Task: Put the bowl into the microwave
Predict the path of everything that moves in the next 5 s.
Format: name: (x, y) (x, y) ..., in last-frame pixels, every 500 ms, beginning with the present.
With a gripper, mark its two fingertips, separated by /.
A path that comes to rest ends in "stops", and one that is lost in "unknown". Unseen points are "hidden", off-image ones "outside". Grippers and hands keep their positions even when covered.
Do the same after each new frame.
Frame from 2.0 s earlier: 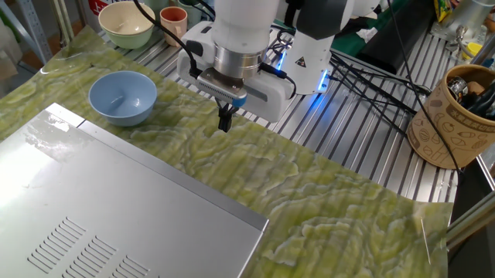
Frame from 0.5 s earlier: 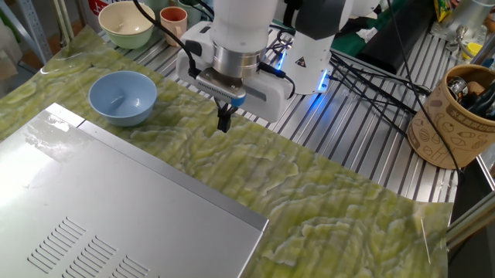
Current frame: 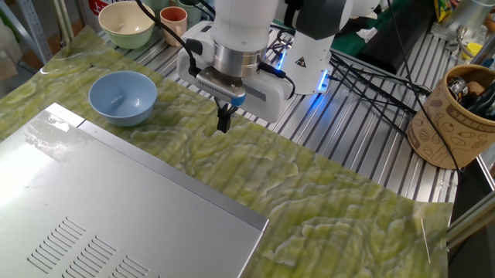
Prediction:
gripper: (223, 130)/(223, 130) (223, 132)/(223, 132) (217, 135)/(217, 135) (210, 136)/(210, 136) (194, 136)/(194, 136) (191, 138)/(191, 138) (188, 138)/(188, 138) (186, 120)/(186, 120) (180, 110)/(180, 110) (171, 109)/(171, 109) (162, 110)/(162, 110)

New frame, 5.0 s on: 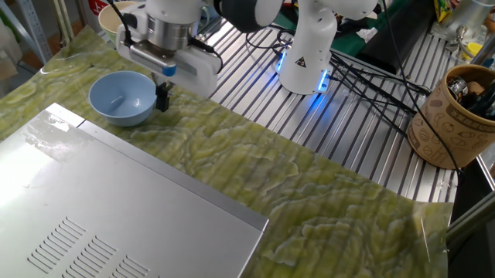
gripper: (163, 110)/(163, 110) (161, 110)/(161, 110) (161, 109)/(161, 109) (153, 110)/(153, 110) (137, 114)/(137, 114) (128, 118)/(128, 118) (128, 118)/(128, 118) (128, 118)/(128, 118) (112, 111)/(143, 126) (112, 126)/(147, 140) (109, 126)/(144, 140)

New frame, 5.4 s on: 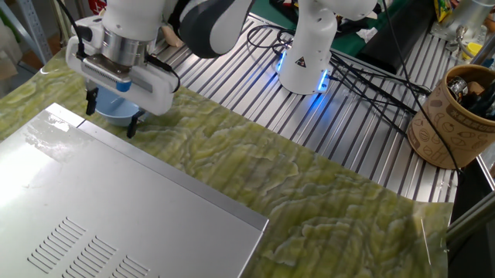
gripper: (95, 117)/(131, 136) (97, 118)/(133, 136) (101, 120)/(136, 137) (106, 124)/(141, 141) (105, 124)/(140, 142) (101, 126)/(136, 143) (99, 125)/(135, 142) (99, 127)/(135, 144) (99, 129)/(135, 145) (97, 129)/(133, 145) (95, 129)/(131, 146)

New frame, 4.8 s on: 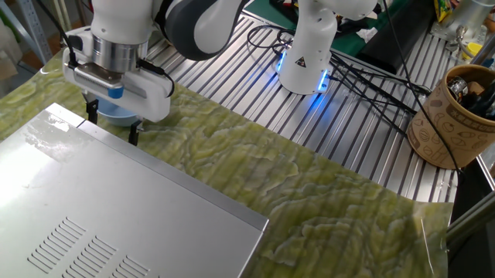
gripper: (96, 129)/(132, 146) (95, 129)/(131, 146) (95, 130)/(130, 147) (95, 130)/(130, 147) (95, 130)/(130, 147) (95, 130)/(130, 147) (115, 136)/(118, 138) (124, 128)/(127, 129) (124, 127)/(127, 129) stops

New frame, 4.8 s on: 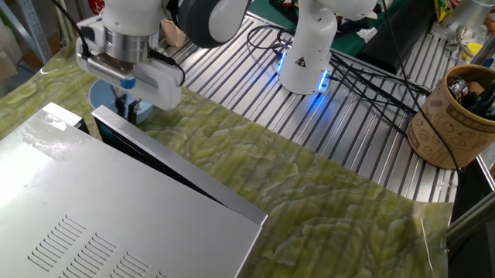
gripper: (126, 124)/(129, 126) (126, 124)/(129, 126) (120, 121)/(132, 126) (114, 99)/(148, 117) (118, 93)/(151, 112) (117, 87)/(152, 107) (121, 89)/(156, 109) (121, 88)/(156, 108) (119, 86)/(154, 107) (109, 77)/(146, 99) (100, 79)/(137, 102)

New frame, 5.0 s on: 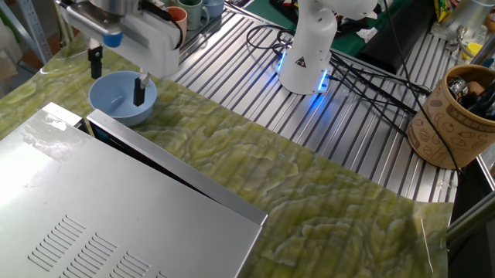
silver microwave door: (172, 168) (172, 168) (172, 168) (172, 168) (172, 168) (172, 168) (172, 168) (172, 168) (173, 166) (174, 165) (180, 162)
gripper: (100, 79)/(137, 102) (94, 91)/(131, 116) (91, 102)/(128, 127) (92, 109)/(129, 134) (95, 116)/(132, 140) (98, 127)/(136, 150) (102, 132)/(139, 155) (103, 133)/(139, 155) (102, 133)/(138, 153) (107, 133)/(143, 154) (115, 126)/(150, 146)

